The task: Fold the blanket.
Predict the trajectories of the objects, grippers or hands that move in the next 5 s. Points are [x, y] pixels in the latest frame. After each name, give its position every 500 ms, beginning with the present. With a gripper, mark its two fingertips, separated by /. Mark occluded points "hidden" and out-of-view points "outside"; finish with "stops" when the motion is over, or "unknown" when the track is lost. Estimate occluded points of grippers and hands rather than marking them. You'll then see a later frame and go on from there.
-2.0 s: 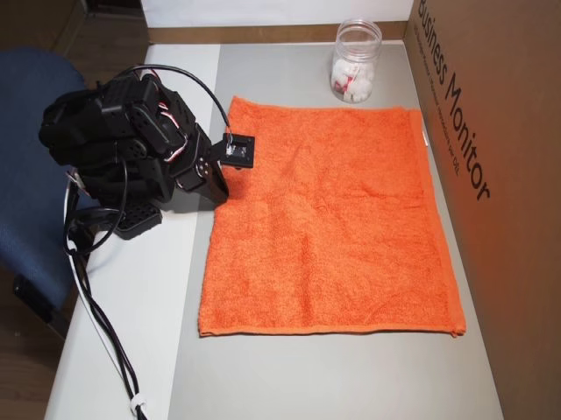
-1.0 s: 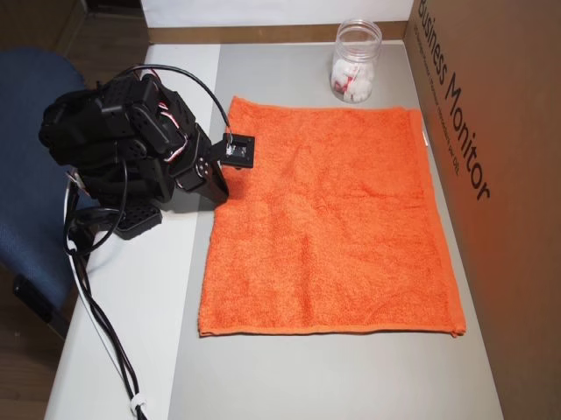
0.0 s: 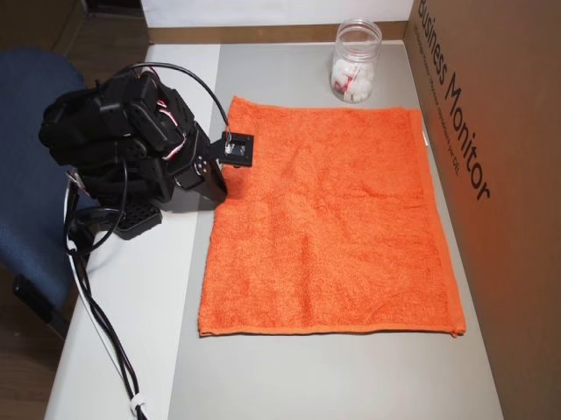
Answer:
black robot gripper: [221, 201]/[225, 198] [218, 180]/[223, 177] [217, 154]/[222, 150] [223, 157]/[229, 152] [181, 215]/[199, 201] [172, 262]/[198, 253] [163, 309]/[197, 304] [178, 329]/[209, 320] [194, 325]/[224, 311] [199, 329]/[226, 309] [203, 318]/[224, 303]

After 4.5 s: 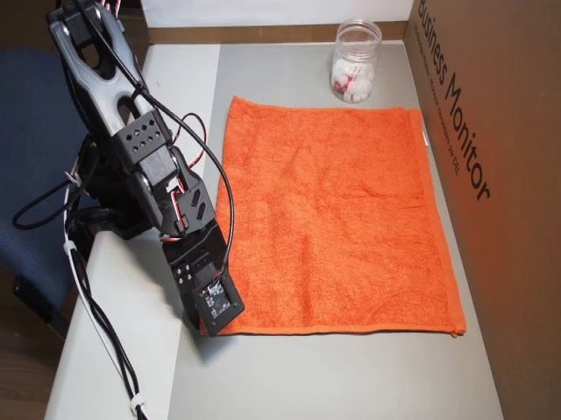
orange towel: [328, 223] [329, 221] [330, 218] [331, 216] [338, 217] [344, 219] [350, 220] [358, 220] [359, 209] [356, 193] [353, 193]
black robot gripper: [199, 329]/[226, 309] [203, 318]/[224, 303] [207, 308]/[222, 298] [210, 297]/[220, 292] [227, 272]/[236, 266] [243, 246]/[251, 240] [269, 217]/[276, 207] [336, 171]/[335, 150] [382, 106]/[378, 89] [395, 71]/[390, 58] [386, 71]/[381, 63]

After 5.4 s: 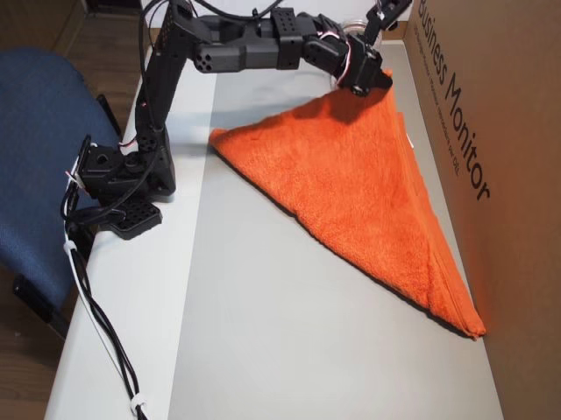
black robot gripper: [392, 83]/[387, 75] [404, 91]/[393, 72] [396, 94]/[386, 75] [370, 89]/[365, 72] [333, 86]/[333, 71] [295, 87]/[304, 78] [261, 99]/[275, 91] [242, 109]/[257, 104] [238, 129]/[251, 124] [258, 164]/[266, 158] [274, 192]/[278, 185]

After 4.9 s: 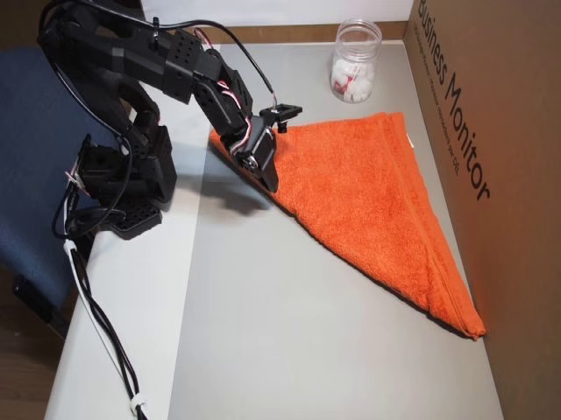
orange towel: [360, 206] [364, 205] [367, 204] [369, 203] [369, 201] [368, 199] stops
black robot gripper: [273, 192]/[277, 185] [278, 193]/[281, 186] [282, 194]/[285, 187] [278, 180]/[283, 173] [261, 144]/[272, 138] [244, 109]/[261, 103] [232, 93]/[253, 87] [230, 103]/[251, 94] [235, 107]/[255, 97] [239, 108]/[257, 98] [243, 99]/[256, 92]

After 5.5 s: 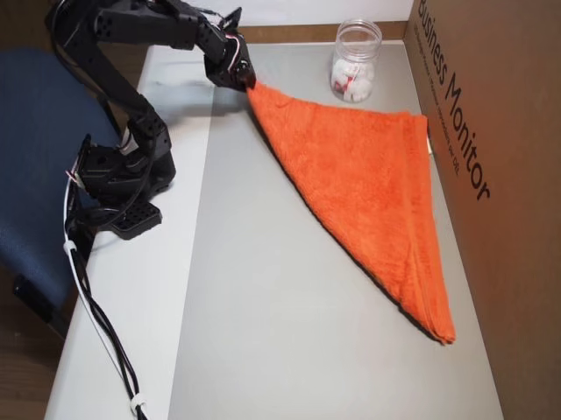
orange towel: [366, 193] [361, 187] [357, 181] [358, 182] [367, 193] [377, 203] [383, 225] [386, 250] [387, 272] stops
black robot gripper: [246, 90]/[254, 86] [258, 69]/[263, 63] [270, 47]/[272, 39] [295, 47]/[296, 38] [341, 79]/[343, 71] [386, 112]/[389, 104] [406, 203]/[406, 190] [413, 297]/[413, 279] [411, 367]/[414, 345] [403, 393]/[415, 363] [401, 357]/[412, 335]

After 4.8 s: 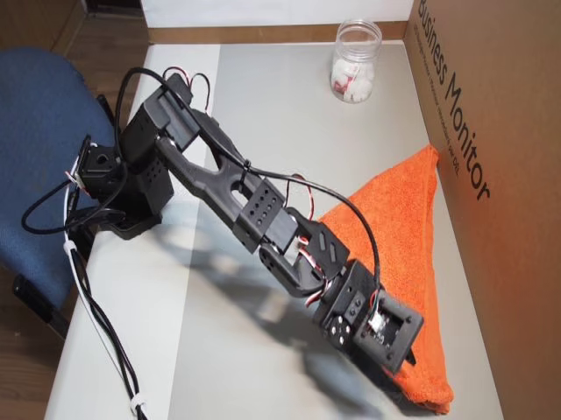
black robot gripper: [400, 394]/[415, 363] [403, 302]/[408, 293] [384, 226]/[390, 218] [348, 170]/[352, 162] [304, 145]/[308, 138] [280, 152]/[284, 146] [258, 162]/[261, 156] [242, 177]/[245, 172] [236, 183]/[240, 178] [230, 190]/[234, 185] [224, 195]/[229, 190]

